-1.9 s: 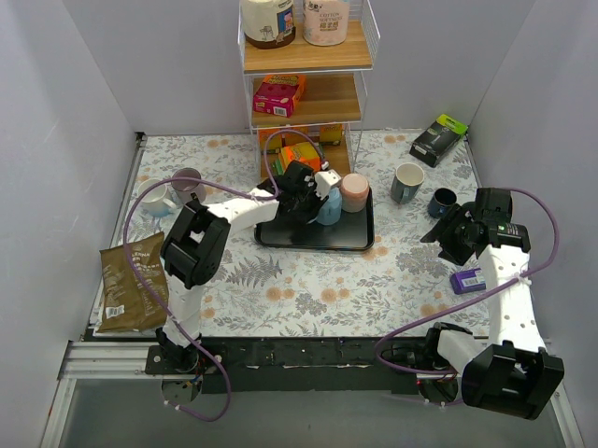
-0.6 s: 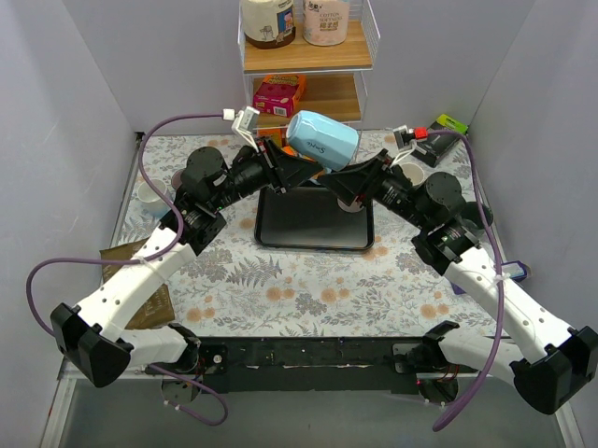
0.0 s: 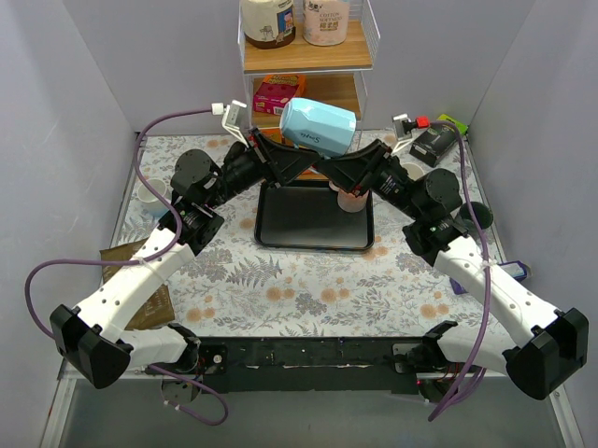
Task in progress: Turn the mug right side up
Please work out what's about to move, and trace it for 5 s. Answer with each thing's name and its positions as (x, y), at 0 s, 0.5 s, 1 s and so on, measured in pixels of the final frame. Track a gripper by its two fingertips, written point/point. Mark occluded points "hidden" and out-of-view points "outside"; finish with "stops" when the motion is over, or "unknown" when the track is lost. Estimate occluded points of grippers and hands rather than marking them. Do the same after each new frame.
light blue mug: (318, 128) (315, 128) (336, 143) (374, 166) (407, 200) (410, 224) (401, 219) stops
robot's left gripper: (318, 153)/(320, 154) (318, 152)/(320, 154) (311, 158)/(327, 161) (286, 172)/(313, 167) (286, 182)/(315, 177) (284, 184)/(314, 179) (278, 186)/(308, 181) (277, 186)/(307, 179) (283, 182)/(313, 175) (303, 183)/(330, 168) (320, 183)/(340, 160)
robot's right gripper: (314, 162)/(315, 160) (314, 159)/(315, 159) (317, 168)/(318, 168) (373, 191)/(375, 192) (415, 224)/(417, 225) (414, 244)/(416, 245) (407, 242)/(410, 242) (398, 234)/(410, 233) (391, 211)/(413, 211) (400, 207)/(423, 210) (406, 220)/(428, 224)

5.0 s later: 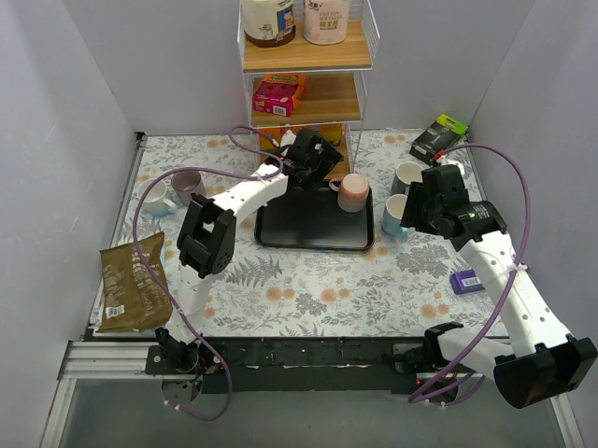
pink mug: (353, 192) (353, 192) (353, 192) (352, 195) (352, 200) (352, 210) (352, 216) stops
robot's left gripper: (321, 183)/(341, 160) (321, 200)/(341, 177) (320, 201)/(338, 179) (327, 194)/(343, 174) (330, 196)/(341, 183) (332, 204)/(341, 193) (324, 211)/(344, 189) (255, 196)/(272, 167) (222, 192)/(248, 169) (224, 195)/(250, 173) (218, 195)/(242, 172)
robot's right gripper: (406, 220)/(428, 224) (410, 225)/(431, 230) (408, 228)/(429, 232) (409, 234)/(429, 238) (411, 234)/(431, 238) (412, 237)/(432, 240) (384, 231)/(405, 229) (338, 200)/(353, 186) (333, 199)/(340, 183) (330, 215)/(334, 200) (334, 210)/(337, 198)

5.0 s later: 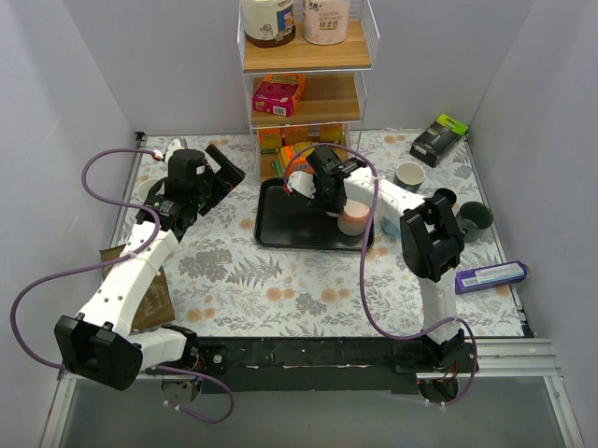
pink mug: (352, 216) (351, 214) (349, 213) (334, 211) (319, 210) (306, 215) (299, 227) (294, 230) (280, 229) (266, 229) (243, 221)
robot's left gripper: (218, 195)/(242, 172) (217, 197)/(242, 174) (219, 197)/(243, 174) (228, 194)/(251, 171) (259, 192)/(279, 172) (284, 185)/(299, 181) (296, 187)/(304, 193) (304, 197)/(308, 201) (304, 200)/(306, 201) (270, 197)/(274, 196) (232, 198)/(236, 196)
robot's right gripper: (335, 210)/(337, 198) (335, 206)/(335, 204) (336, 203)/(337, 201) (330, 190)/(330, 188) (326, 195)/(328, 194) (310, 195)/(311, 194) (304, 204)/(306, 203) (302, 204)/(303, 203) (303, 207)/(304, 205) (306, 200)/(319, 191) (319, 202)/(333, 196)

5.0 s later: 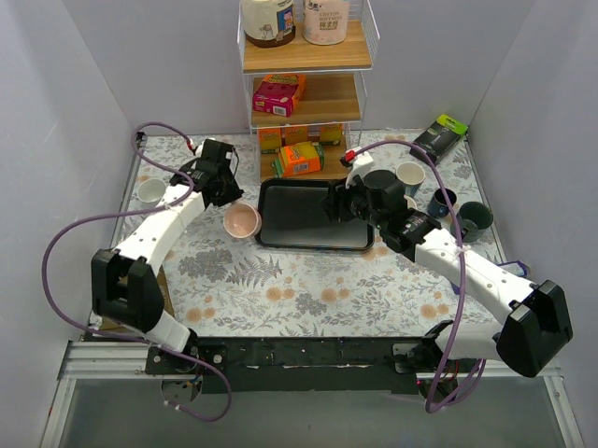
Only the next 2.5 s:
pink mug: (242, 220) (232, 197) (227, 181) stops
robot's left gripper: (231, 198)/(235, 196) (221, 179)/(225, 177) (216, 166)/(220, 164) (207, 169)/(227, 160) (205, 146)/(231, 133) (183, 142)/(214, 124)
robot's right gripper: (320, 202)/(334, 196) (328, 206)/(342, 201) (328, 209)/(342, 204) (326, 215)/(340, 210) (331, 213)/(346, 209) (397, 185)/(417, 188)

